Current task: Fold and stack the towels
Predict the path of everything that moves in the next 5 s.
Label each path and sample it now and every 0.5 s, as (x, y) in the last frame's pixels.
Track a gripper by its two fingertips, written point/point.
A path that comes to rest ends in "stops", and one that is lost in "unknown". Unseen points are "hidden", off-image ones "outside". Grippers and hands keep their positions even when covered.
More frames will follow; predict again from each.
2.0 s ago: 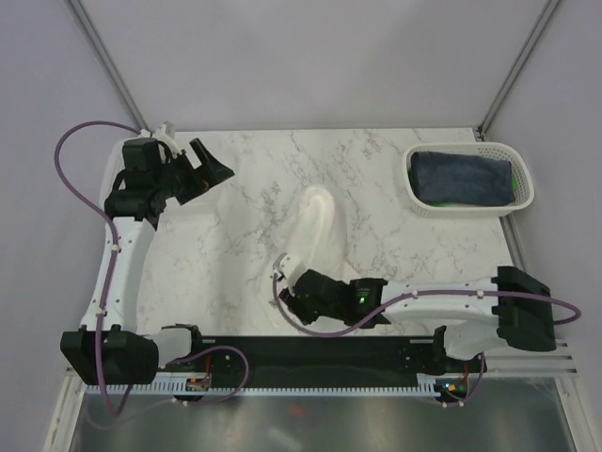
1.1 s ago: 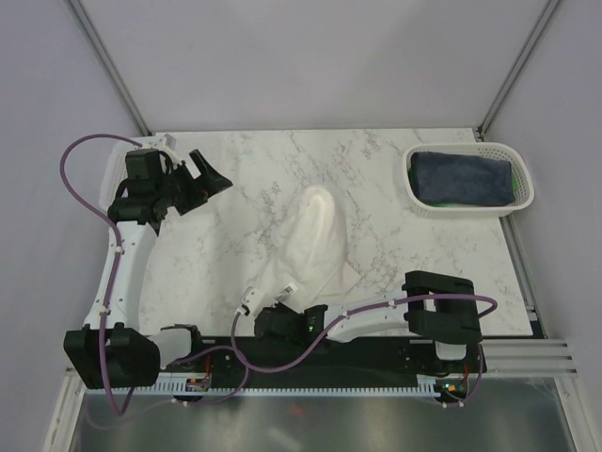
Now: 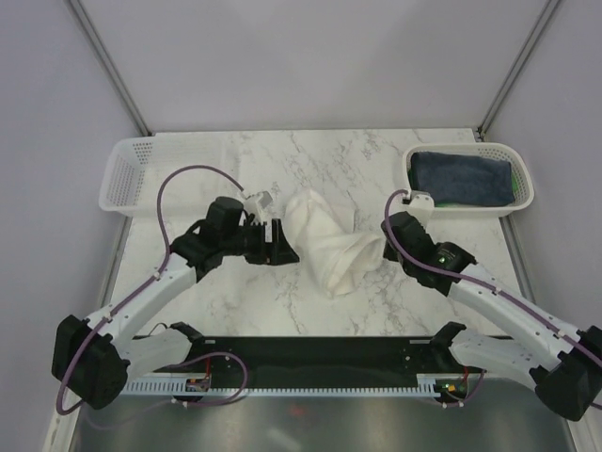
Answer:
white towel: (332, 242) (335, 242) (334, 242) (332, 242) (333, 243) (344, 240) (340, 251) (336, 256) stops
robot's left gripper: (280, 256)/(298, 258) (311, 281)/(327, 290) (321, 280)/(326, 282) (322, 272)/(322, 272) (318, 273)/(318, 273) (324, 252)/(324, 252) (314, 220)/(314, 220) (285, 209)/(305, 211) (306, 230)/(328, 236) (304, 237)/(326, 243) (293, 237)/(308, 240)
robot's right gripper: (390, 242)/(390, 242) (396, 251)/(396, 251) (391, 253)/(395, 254) (367, 249)/(383, 248) (369, 247)/(388, 246) (376, 220)/(376, 220) (370, 198)/(370, 198) (344, 228)/(344, 228) (341, 219)/(341, 219) stops

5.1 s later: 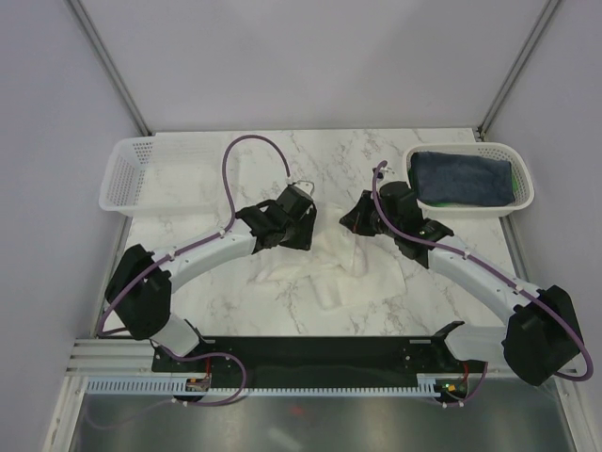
white towel: (332, 256) (332, 256) (332, 256) (331, 256) (333, 252) (343, 228) (352, 204) (336, 160) (336, 116) (339, 203) (330, 215)
robot's left gripper: (296, 239)/(310, 242) (302, 249)/(317, 251) (308, 253)/(309, 253) (303, 255)/(307, 255) (298, 253)/(298, 253) (273, 203)/(273, 203) (271, 159)/(271, 159) (255, 75)/(255, 75) (220, 18)/(220, 18) (198, 170)/(198, 170) (197, 96)/(197, 96)
robot's right gripper: (343, 220)/(343, 220) (345, 222)/(345, 222) (347, 221)/(347, 221) (357, 221)/(357, 221) (362, 221)/(362, 221) (420, 174)/(420, 174) (439, 124)/(439, 124) (375, 36)/(375, 36) outside (472, 143)/(472, 143) (478, 73)/(478, 73)

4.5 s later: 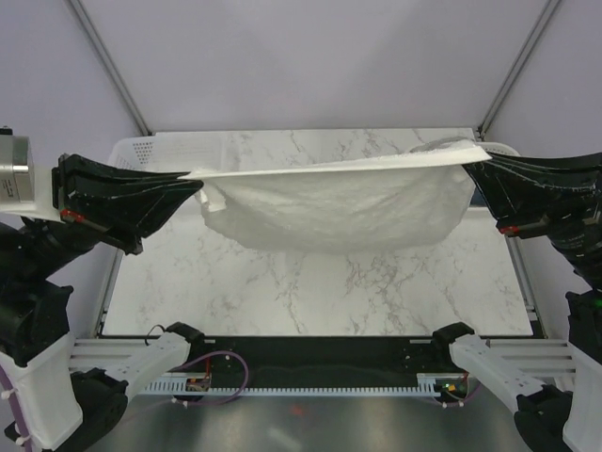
white towel: (339, 202) (330, 215) (323, 213) (319, 193) (319, 208) (320, 230) (320, 237) (320, 240) stops
robot's left gripper: (198, 170)/(198, 170) (197, 95)/(197, 95) (248, 65)/(248, 65) (256, 70)/(256, 70) (267, 127)/(267, 127) (269, 159)/(269, 159) (261, 233)/(261, 233) (264, 258)/(264, 258) (262, 273)/(266, 275) (253, 249)/(269, 255) (242, 268)/(255, 264)
robot's right gripper: (472, 143)/(472, 143) (478, 73)/(478, 73) (377, 73)/(377, 73) (368, 69)/(368, 69) (376, 107)/(376, 107) (387, 154)/(387, 154) (377, 238)/(377, 238) (382, 258)/(382, 258) (381, 275)/(383, 276) (381, 259)/(394, 267) (384, 280)/(392, 291)

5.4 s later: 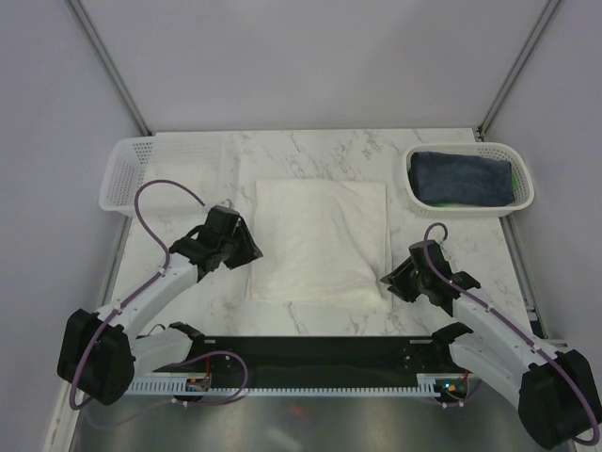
robot's left gripper: (250, 258)/(261, 254) (251, 274)/(261, 270) (245, 277)/(253, 273) (246, 279)/(251, 276) (250, 276)/(250, 276) (250, 275)/(250, 275) (244, 278)/(244, 278) (236, 285)/(247, 279) (242, 282)/(250, 278) (247, 288)/(247, 288) (241, 282)/(241, 282)
robot's right gripper: (382, 279)/(389, 288) (384, 272)/(391, 280) (380, 285)/(387, 293) (377, 288)/(385, 297) (380, 294)/(385, 300) (387, 293)/(387, 293) (397, 294)/(397, 294) (392, 305)/(392, 305) stops

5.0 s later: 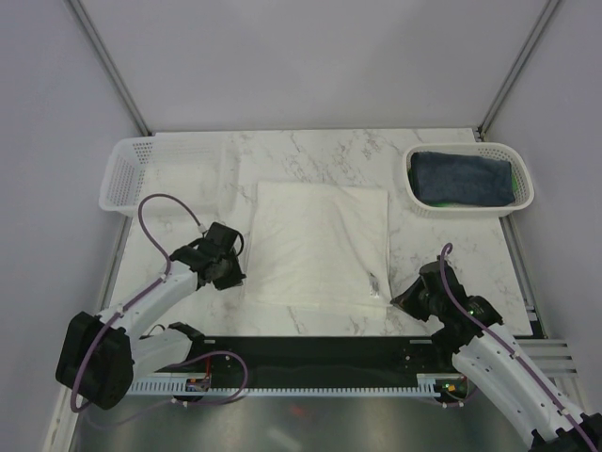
robot's left gripper: (241, 282)/(241, 282) (240, 282)/(248, 280) (243, 292)/(255, 290) (246, 292)/(246, 292) (236, 287)/(236, 287) (237, 281)/(252, 277) (246, 293)/(251, 292) (242, 290)/(242, 290) (238, 213)/(258, 209) (259, 173)/(276, 175) (261, 179)/(278, 183)
robot's right gripper: (393, 303)/(393, 303) (390, 302)/(391, 302) (390, 301)/(392, 303) (392, 301)/(392, 301) (393, 304)/(393, 304) (391, 297)/(397, 301) (387, 281)/(391, 283) (386, 250)/(394, 253) (373, 200)/(392, 202) (373, 189)/(390, 186) (370, 192)/(386, 189)

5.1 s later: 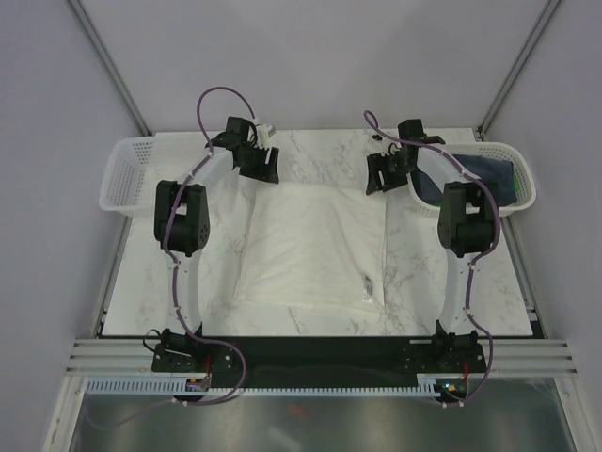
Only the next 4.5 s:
white towel: (315, 248) (315, 248) (315, 248) (314, 245) (311, 243) (308, 241) (307, 239) (319, 164) (327, 158) (323, 195)
robot's left gripper: (262, 178)/(278, 182) (259, 179)/(274, 184) (267, 184)/(267, 184) (263, 182)/(263, 182) (259, 182)/(259, 182) (250, 181)/(250, 181) (251, 180)/(251, 180) (239, 120)/(239, 120) (237, 115)/(237, 115) (242, 147)/(242, 147)
robot's right gripper: (370, 194)/(385, 190) (371, 199)/(387, 195) (370, 191)/(386, 185) (366, 198)/(381, 193) (362, 176)/(378, 170) (358, 186)/(372, 181) (364, 186)/(364, 186) (400, 112)/(400, 112) (414, 106)/(414, 106) (412, 149)/(412, 149)

